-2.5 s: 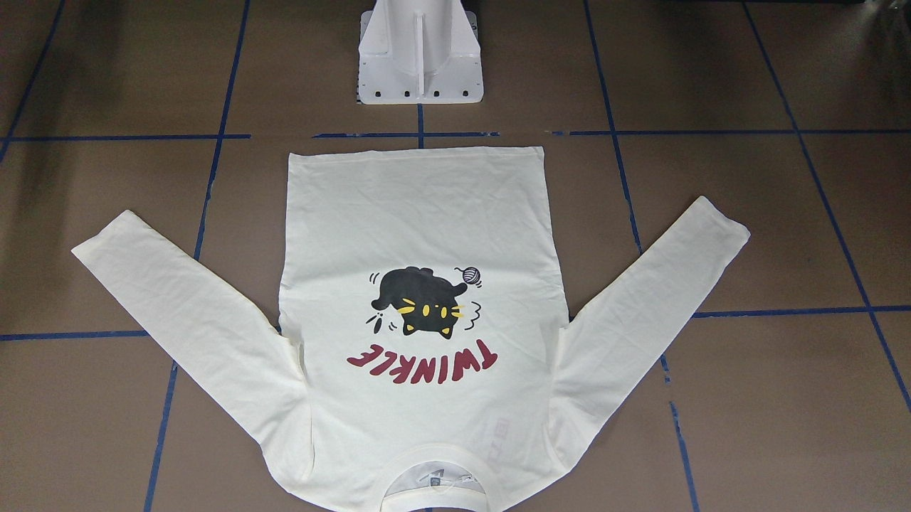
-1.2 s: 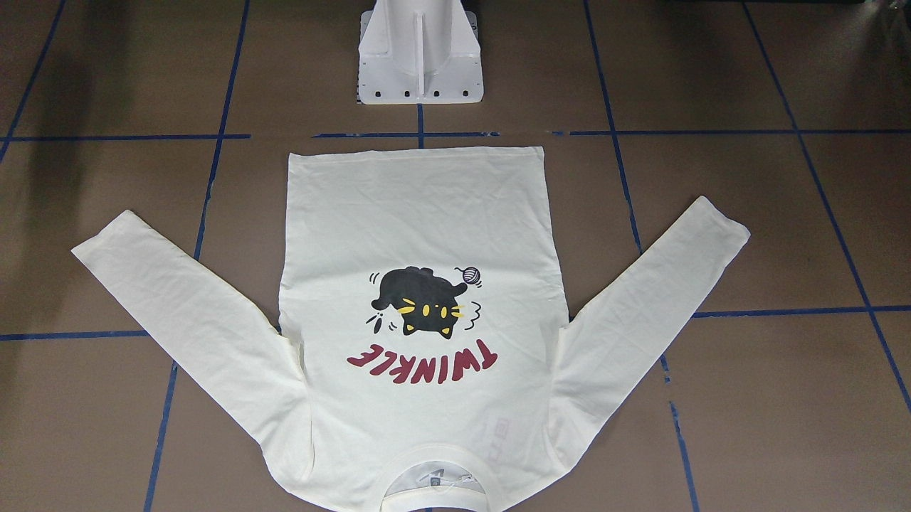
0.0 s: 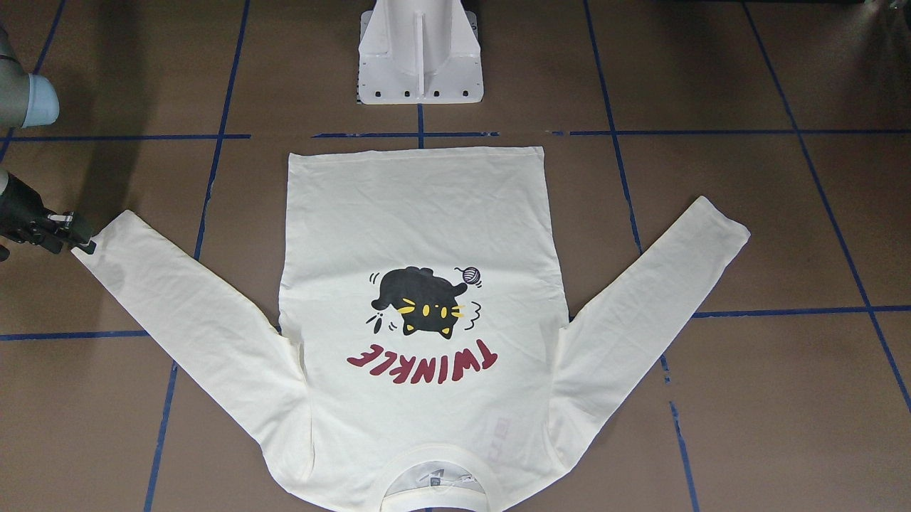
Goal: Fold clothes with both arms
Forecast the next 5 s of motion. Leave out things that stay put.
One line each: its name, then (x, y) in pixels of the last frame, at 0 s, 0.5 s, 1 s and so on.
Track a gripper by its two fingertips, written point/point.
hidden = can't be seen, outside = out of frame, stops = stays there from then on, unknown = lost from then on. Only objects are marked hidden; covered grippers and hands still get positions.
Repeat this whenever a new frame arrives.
white long-sleeve shirt with cat print: (421, 333) (421, 333) (421, 333) (422, 333) (426, 333) (439, 336) (444, 334) (449, 332) stops
robot's left gripper: outside outside outside outside outside outside outside outside outside/(872, 162) (821, 213)/(776, 209) (775, 229)/(741, 228)
robot's right gripper: (94, 251)/(59, 250) (91, 252)/(68, 251) (88, 253)/(68, 252) (94, 249)/(94, 249) (167, 247)/(167, 247) (343, 258)/(343, 258) (540, 270)/(540, 270) (576, 276)/(576, 276) (613, 282)/(580, 281) (555, 284)/(498, 282) (428, 288)/(379, 284)

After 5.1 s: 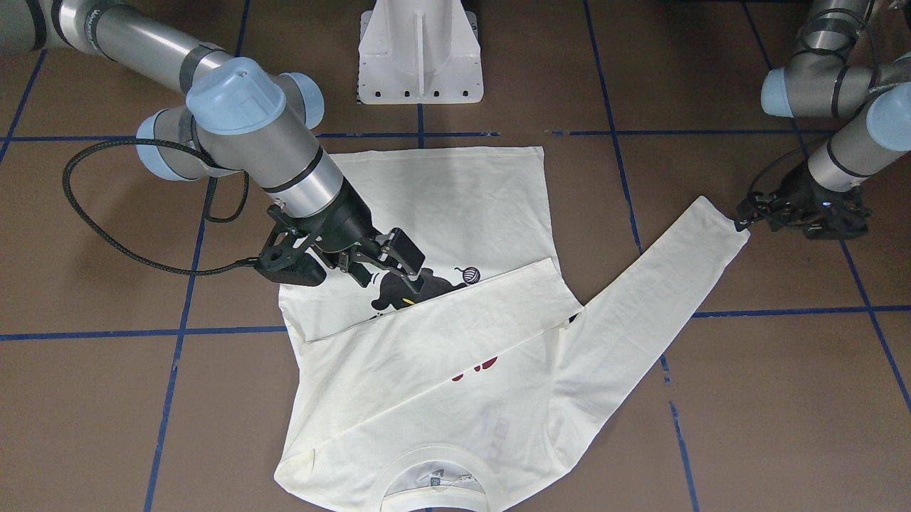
white long-sleeve shirt with cat print: (453, 331) (452, 331) (451, 331) (450, 331) (436, 334) (429, 335) stops
robot's left gripper: (771, 230)/(738, 229) (754, 230)/(726, 230) (739, 232)/(729, 231) (704, 218)/(703, 218) (529, 205)/(528, 205) (345, 258)/(344, 258) (292, 308)/(290, 308) (314, 289)/(277, 290) (437, 226)/(406, 223) (516, 189)/(486, 184) (522, 193)/(491, 190)
robot's right gripper: (419, 289)/(370, 284) (386, 284)/(339, 279) (363, 280)/(318, 276) (313, 274)/(269, 271) (158, 262)/(113, 264) (72, 250)/(25, 255) (64, 247)/(18, 251) (88, 237)/(43, 241) (232, 209)/(191, 207) (316, 162)/(283, 156) (313, 158)/(282, 150)

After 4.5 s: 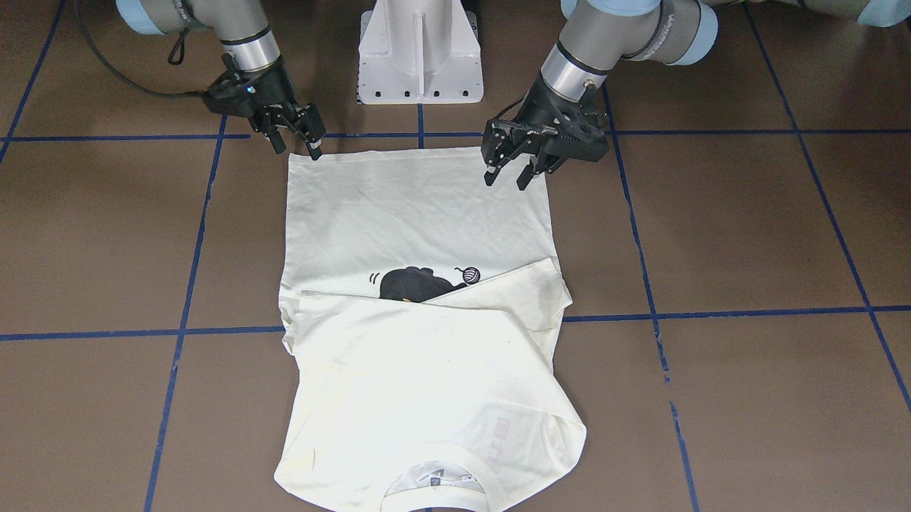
robot's left gripper: (517, 189)/(487, 184) (522, 193)/(491, 190) (525, 196)/(494, 193) (536, 197)/(504, 196) (547, 167)/(520, 170) (549, 141)/(524, 148) (551, 142)/(528, 149) (550, 146)/(530, 153) (550, 147)/(531, 154) (543, 152)/(537, 154) (535, 148)/(534, 148)
robot's right gripper: (317, 160)/(284, 154) (312, 159)/(282, 150) (305, 163)/(282, 156) (297, 159)/(296, 158) (299, 150)/(298, 150) stops

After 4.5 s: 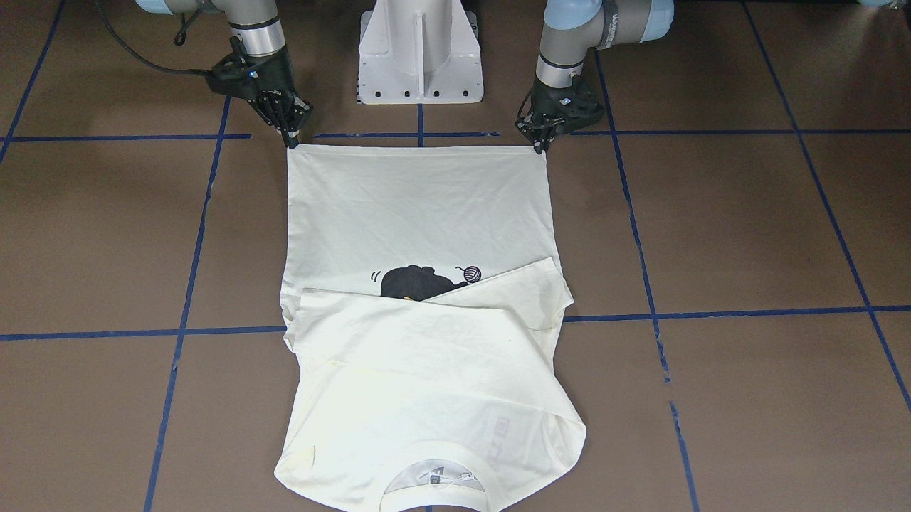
white long-sleeve shirt with cat print: (424, 331) (422, 323) (420, 311) (415, 294) (411, 277) (411, 292) (412, 312) (413, 333) stops
robot's left gripper: (542, 152)/(538, 154) (535, 147)/(534, 147) (530, 112)/(529, 112) (518, 76)/(517, 76) (508, 118)/(507, 118) (521, 248)/(520, 249) (551, 338)/(550, 338) (565, 366)/(564, 366) (568, 369)/(566, 369) (570, 363)/(555, 368) (556, 334)/(531, 338)
robot's right gripper: (294, 149)/(293, 149) (294, 147)/(294, 147) (295, 107)/(295, 107) (291, 83)/(290, 83) (303, 129)/(302, 129) (292, 256)/(291, 256) (270, 368)/(269, 367) (262, 401)/(261, 401) (267, 402)/(265, 401) (294, 362)/(275, 355) (297, 280)/(271, 270)

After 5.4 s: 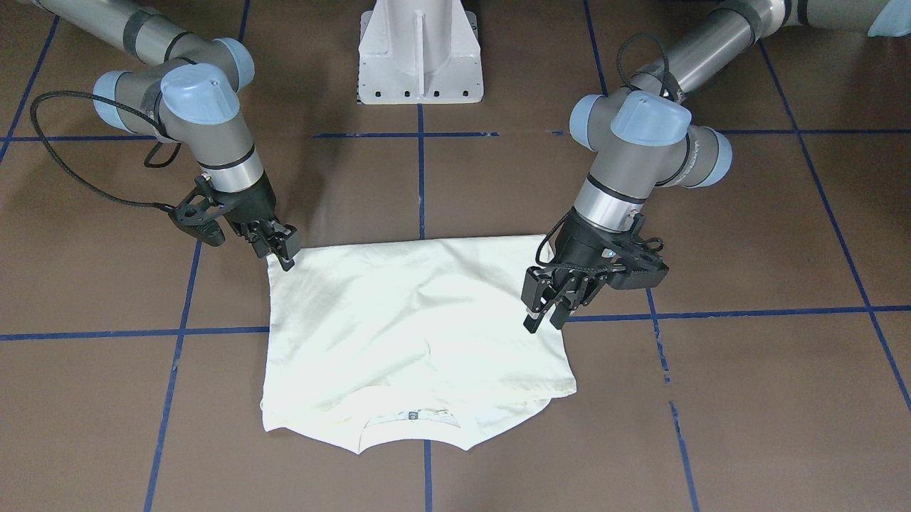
white long-sleeve shirt with cat print: (416, 336) (410, 322) (405, 309) (400, 296) (381, 253) (362, 212) (362, 212) (362, 212) (369, 218) (395, 236) (420, 254)
robot's left gripper: (553, 329)/(528, 332) (554, 326)/(529, 329) (581, 328)/(557, 332) (574, 308)/(551, 310) (567, 285)/(541, 287) (536, 238)/(510, 243) (511, 199)/(486, 210) (506, 195)/(482, 206) (507, 204)/(487, 213) (508, 219)/(505, 220) (546, 285)/(544, 285)
robot's right gripper: (289, 269)/(265, 257) (285, 265)/(264, 254) (281, 254)/(281, 254) (302, 173)/(302, 172) (317, 65)/(315, 65) (333, 62)/(298, 61) (313, 105)/(274, 102) (304, 128)/(266, 122) (305, 132)/(266, 125) (305, 135)/(267, 129) (311, 142)/(274, 140)

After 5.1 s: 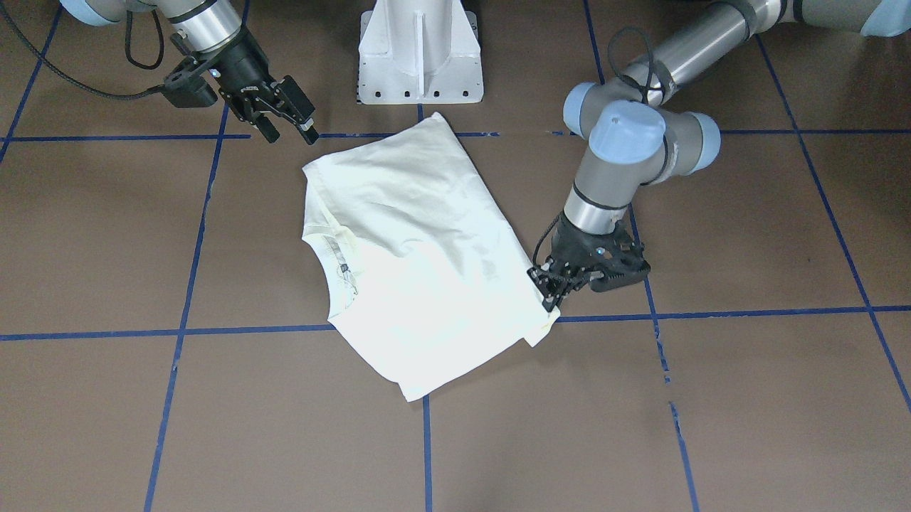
white long-sleeve shirt with cat print: (424, 257) (431, 277) (434, 284) (434, 284) (434, 284) (434, 284) (434, 284) (434, 283) (433, 280) (427, 271) (423, 263)
robot's left gripper: (548, 305)/(546, 306) (536, 382)/(534, 383) (529, 335)/(498, 338) (537, 292)/(501, 294) (539, 289)/(504, 292) (539, 289)/(505, 292) (543, 289)/(508, 292) (555, 280)/(522, 283) (554, 252)/(524, 254) (518, 175)/(490, 181) (508, 151)/(484, 157)
robot's right gripper: (315, 143)/(278, 142) (326, 155)/(291, 156) (354, 162)/(316, 159) (382, 167)/(342, 159) (378, 173)/(345, 166) (370, 176)/(348, 171) (367, 177)/(349, 173) (361, 176)/(358, 176) (367, 161)/(365, 161) (361, 142)/(359, 142) (362, 139)/(360, 138)

